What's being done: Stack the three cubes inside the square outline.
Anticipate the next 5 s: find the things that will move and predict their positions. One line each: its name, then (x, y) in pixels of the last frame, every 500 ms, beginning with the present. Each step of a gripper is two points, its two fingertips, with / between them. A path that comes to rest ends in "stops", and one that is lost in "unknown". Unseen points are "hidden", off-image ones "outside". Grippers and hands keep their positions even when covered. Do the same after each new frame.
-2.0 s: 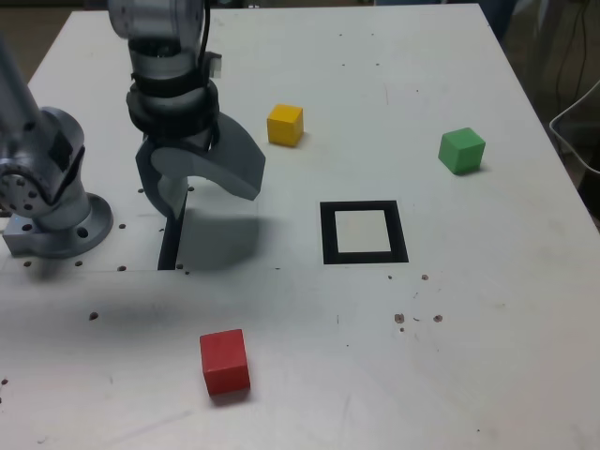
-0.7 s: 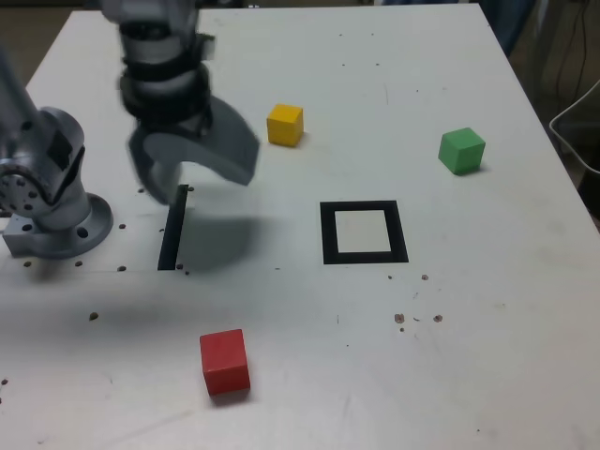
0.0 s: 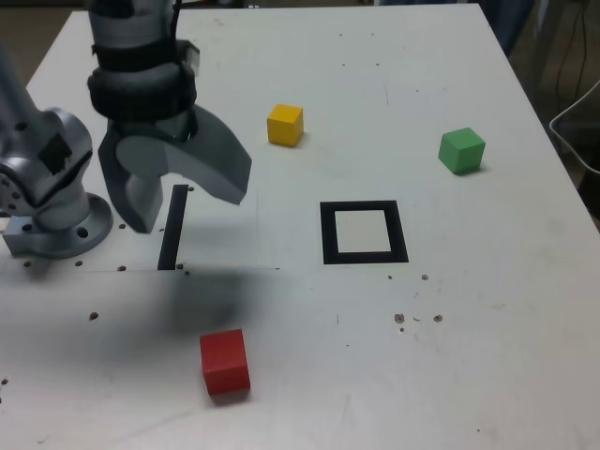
red cube: (225, 362) (225, 362) (225, 362) (225, 362) (225, 362) (225, 362) (210, 360) (223, 318) (283, 238) (329, 210) (367, 212)
gripper: (249, 224)/(155, 220) (243, 270)/(144, 271) (259, 327)/(157, 330) (260, 349)/(173, 353) (264, 362)/(191, 366) (254, 359)/(199, 363) (234, 360)/(197, 362) (238, 320)/(211, 323) (297, 243)/(271, 244) (339, 213)/(316, 213) (377, 215)/(354, 215)

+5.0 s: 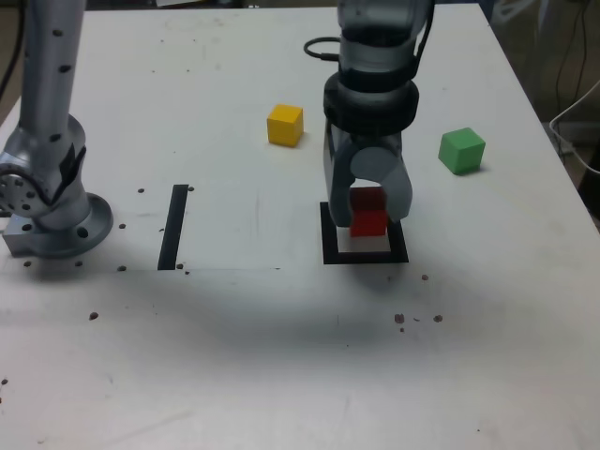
gripper: (377, 215)/(354, 215) (374, 213)/(351, 213) (379, 221)/(350, 222) (420, 219)/(342, 219) (422, 209)/(341, 211) (406, 166)/(322, 165) (367, 141)/(289, 125) (337, 105)/(264, 92) (322, 121)/(257, 107) (314, 132)/(266, 122) (296, 130)/(272, 125)

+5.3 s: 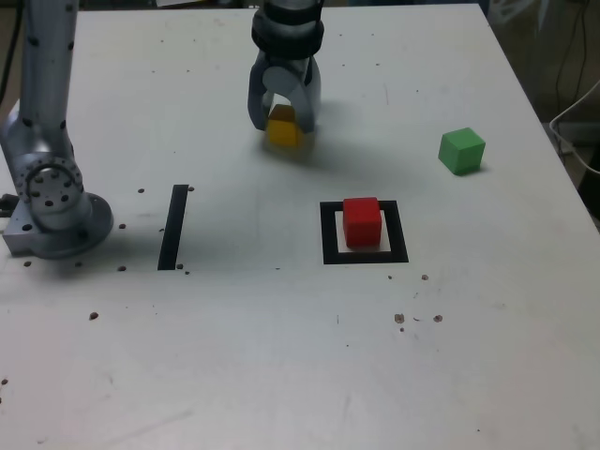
yellow cube: (284, 126) (287, 131) (311, 113) (340, 132) (369, 163) (366, 176) (361, 186) (361, 191) (368, 194) stops
gripper: (291, 129)/(273, 125) (289, 134)/(278, 131) (313, 110)/(302, 108) (342, 127)/(329, 126) (366, 163)/(353, 162) (360, 177)/(347, 176) (356, 188)/(343, 187) (363, 192)/(342, 191) (422, 195)/(345, 189) (418, 192)/(338, 186) (415, 185)/(333, 175)

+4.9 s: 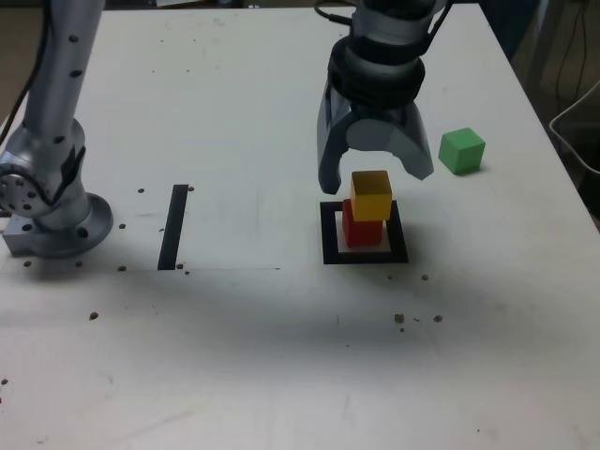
green cube: (461, 151) (461, 151) (461, 151) (461, 151) (461, 151) (461, 151) (459, 150) (456, 149) (448, 148) (437, 147) (425, 107)
gripper: (416, 188)/(334, 179) (415, 167)/(332, 154) (451, 147)/(369, 121) (490, 143)/(414, 112) (490, 160)/(425, 122) (496, 171)/(434, 135) (483, 168)/(433, 136) (477, 169)/(437, 145) (464, 160)/(439, 148) (445, 151)/(433, 145) (434, 106)/(420, 101)

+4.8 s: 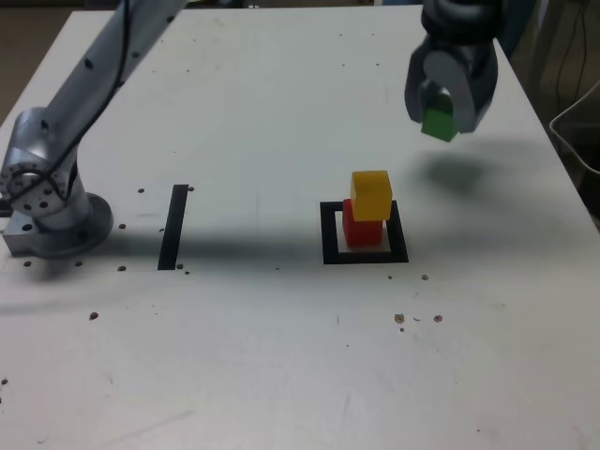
green cube: (442, 117) (399, 92) (368, 122) (366, 134) (362, 143) (370, 146) (370, 154) (376, 164) stops
gripper: (450, 123)/(438, 119) (407, 98)/(392, 95) (372, 128)/(358, 126) (369, 141)/(354, 139) (365, 150)/(349, 148) (374, 153)/(358, 151) (373, 159)/(358, 158) (384, 170)/(363, 168) (443, 174)/(356, 166) (433, 164)/(345, 156) (352, 134)/(260, 124)

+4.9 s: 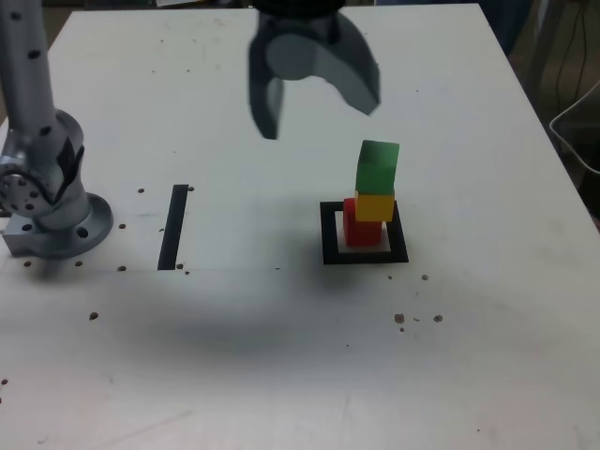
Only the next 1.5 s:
gripper: (375, 135)/(283, 126) (267, 153)/(176, 137) (210, 200)/(126, 178) (213, 206)/(130, 185)

